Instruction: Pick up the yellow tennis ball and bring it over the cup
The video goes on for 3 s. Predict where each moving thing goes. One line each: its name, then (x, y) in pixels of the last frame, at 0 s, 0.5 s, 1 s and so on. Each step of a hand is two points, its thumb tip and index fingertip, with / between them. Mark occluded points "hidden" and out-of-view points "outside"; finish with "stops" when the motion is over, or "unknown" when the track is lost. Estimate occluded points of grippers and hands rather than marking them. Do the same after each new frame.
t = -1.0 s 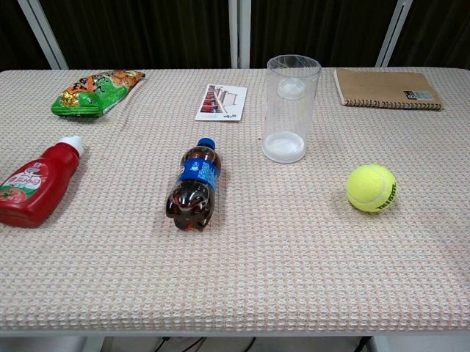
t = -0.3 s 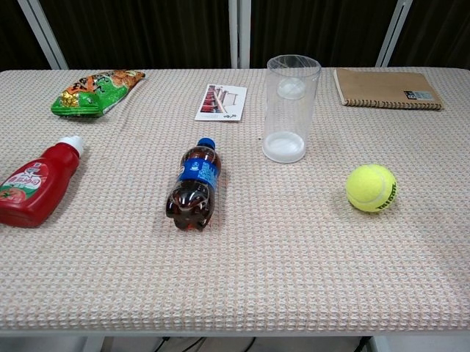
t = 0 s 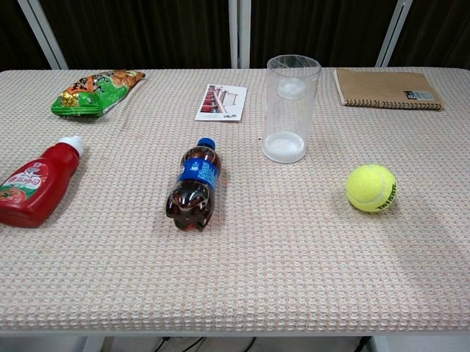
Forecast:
yellow tennis ball: (371, 188) (371, 188) (371, 188) (393, 143) (360, 15) (316, 17) (282, 87)
robot hand: outside (413, 206)/(363, 132) (380, 218)/(334, 151) (397, 168)/(369, 126) (362, 45)/(339, 0) (319, 42)/(297, 0) (308, 63)/(292, 0)

